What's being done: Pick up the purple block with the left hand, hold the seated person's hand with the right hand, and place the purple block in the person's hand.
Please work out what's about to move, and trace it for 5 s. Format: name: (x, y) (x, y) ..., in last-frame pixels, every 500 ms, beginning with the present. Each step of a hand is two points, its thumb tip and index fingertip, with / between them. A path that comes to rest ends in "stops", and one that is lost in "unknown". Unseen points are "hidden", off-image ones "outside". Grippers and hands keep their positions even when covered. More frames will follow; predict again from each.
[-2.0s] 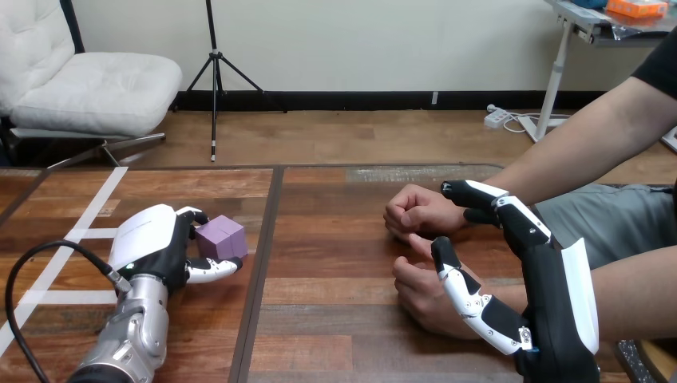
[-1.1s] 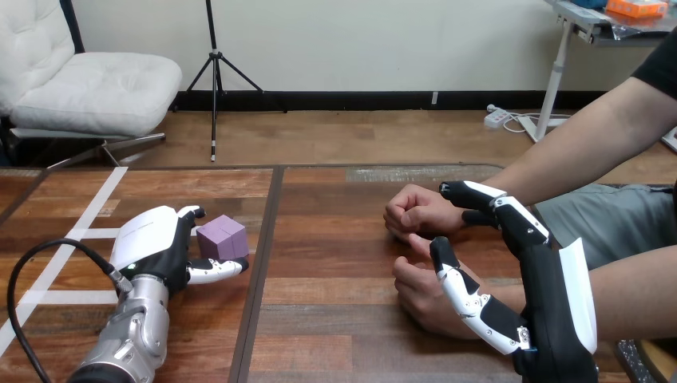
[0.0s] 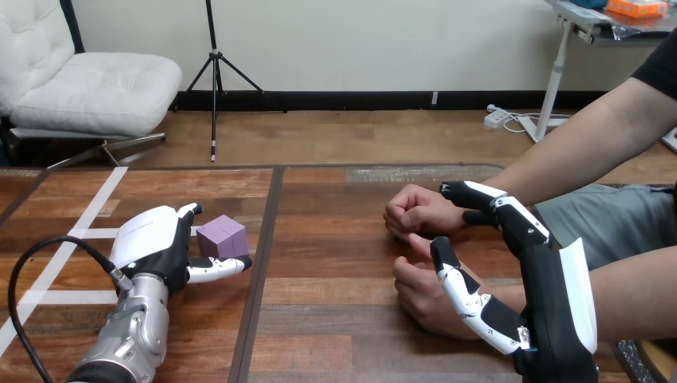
left robot hand: (251, 261)/(201, 208) (249, 265)/(202, 213) (247, 269)/(203, 218) (245, 271)/(205, 222) (244, 271)/(206, 222) (246, 270)/(207, 222) (250, 268)/(208, 221) (253, 266)/(210, 220) (256, 259)/(208, 218) (258, 248)/(208, 216) (258, 236)/(210, 211)

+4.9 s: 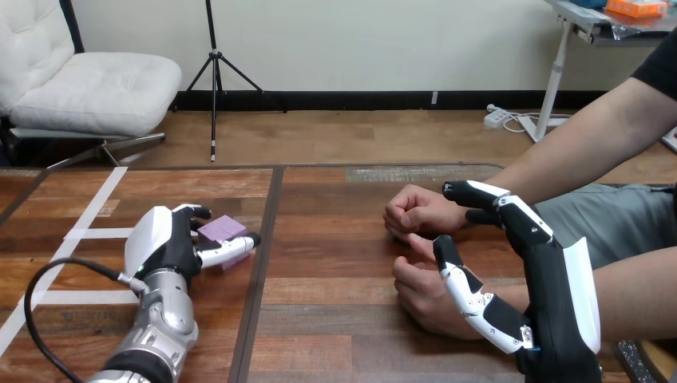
purple block: (224, 241) (226, 243) (227, 244) (227, 244) (227, 244) (227, 244) (229, 245) (234, 248) stops
left robot hand: (259, 238)/(210, 214) (254, 227)/(210, 202) (253, 238)/(212, 207) (254, 246)/(215, 213) (256, 248)/(216, 213) (258, 247)/(216, 211) (255, 246)/(216, 211) (253, 250)/(220, 216) (256, 253)/(224, 220) stops

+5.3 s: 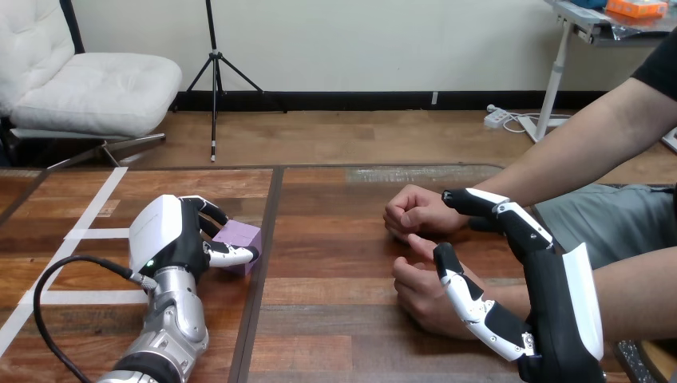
purple block: (237, 248) (238, 246) (244, 243) (250, 238) (253, 236) (253, 237) (253, 238) (253, 241) (254, 241) (257, 239) (259, 236)
left robot hand: (257, 253)/(226, 221) (258, 253)/(227, 220) (263, 249)/(233, 216) (269, 244)/(240, 211) (272, 243)/(242, 209) (272, 244)/(242, 209) (272, 245)/(241, 210) (273, 248)/(242, 213) (275, 247)/(244, 212) (277, 245)/(246, 209) (279, 243)/(248, 206)
right robot hand: (441, 245)/(442, 197) (442, 245)/(444, 197) (442, 245)/(444, 196) (442, 245)/(444, 195) (438, 260)/(442, 198) (432, 284)/(439, 205) (436, 312)/(444, 215) (477, 351)/(476, 241) (497, 369)/(487, 260) (508, 365)/(490, 259) (514, 362)/(488, 259)

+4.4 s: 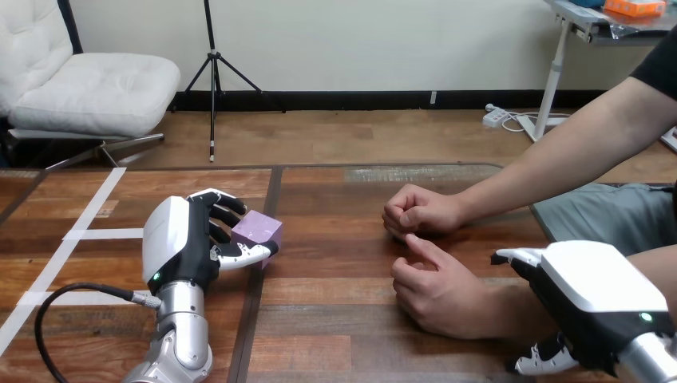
purple block: (256, 239) (259, 236) (262, 233) (265, 232) stops
right robot hand: (507, 366)/(491, 259) (513, 363)/(488, 259) (517, 360)/(487, 260) (518, 359)/(488, 265) (517, 363)/(486, 273) (521, 366)/(488, 278) (524, 361)/(493, 278) (528, 355)/(499, 277) (531, 349)/(505, 275) (532, 346)/(508, 277) (532, 343)/(510, 278)

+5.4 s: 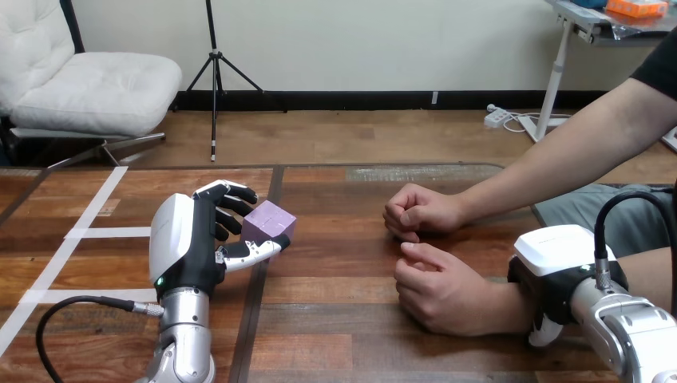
purple block: (269, 230) (270, 229) (270, 229) (271, 227) (272, 225) (272, 225) (274, 224) (276, 223) (278, 226) (280, 229) (286, 227)
left robot hand: (288, 240)/(256, 200) (289, 239)/(257, 199) (289, 238)/(257, 198) (290, 237)/(258, 197) (291, 236)/(259, 196) (292, 236)/(260, 196) (293, 235)/(262, 194) (295, 234)/(265, 193) (297, 237)/(267, 195) (299, 241)/(269, 198) (306, 241)/(275, 196)
right robot hand: (531, 342)/(510, 278) (527, 342)/(507, 279) (523, 342)/(505, 280) (523, 345)/(506, 282) (523, 348)/(507, 285) (520, 345)/(507, 283) (516, 341)/(506, 280) (508, 333)/(499, 270) (498, 322)/(489, 257) (490, 316)/(480, 249) (484, 314)/(473, 245)
human hand on the right: (402, 246)/(400, 266) (403, 246)/(401, 265) (402, 245)/(400, 264) (401, 248)/(398, 266) (399, 251)/(396, 268) (395, 253)/(391, 267) (388, 254)/(382, 267) (375, 245)/(359, 271) (363, 227)/(329, 279) (357, 215)/(311, 285) (356, 207)/(300, 274)

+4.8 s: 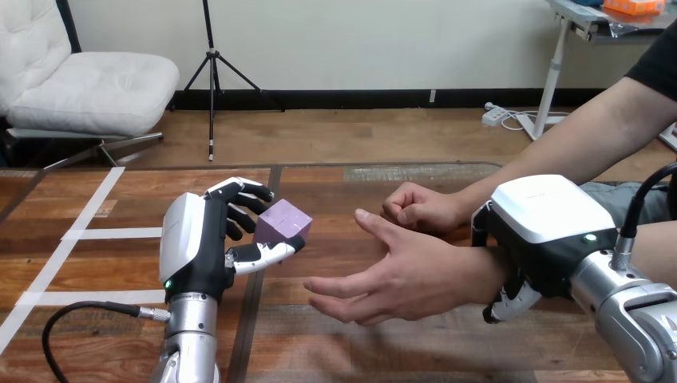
purple block: (282, 229) (290, 224) (297, 225) (304, 228) (311, 227) (312, 227) (309, 230) (309, 232) stops
left robot hand: (303, 241)/(272, 198) (311, 239)/(280, 193) (316, 242)/(286, 194) (321, 247)/(294, 197) (326, 250)/(300, 197) (326, 252)/(300, 197) (323, 255)/(298, 201) (323, 258)/(297, 204) stops
right robot hand: (487, 316)/(476, 248) (480, 310)/(469, 241) (472, 306)/(462, 237) (464, 305)/(453, 235) (456, 303)/(445, 233) (450, 302)/(438, 233) (446, 304)/(434, 234) (445, 306)/(432, 237) stops
human hand on the right: (355, 213)/(304, 283) (357, 199)/(295, 260) (356, 191)/(288, 243) (352, 191)/(280, 236) (345, 198)/(277, 226) (336, 211)/(279, 222) (332, 218)/(279, 225) (332, 221)/(280, 227) stops

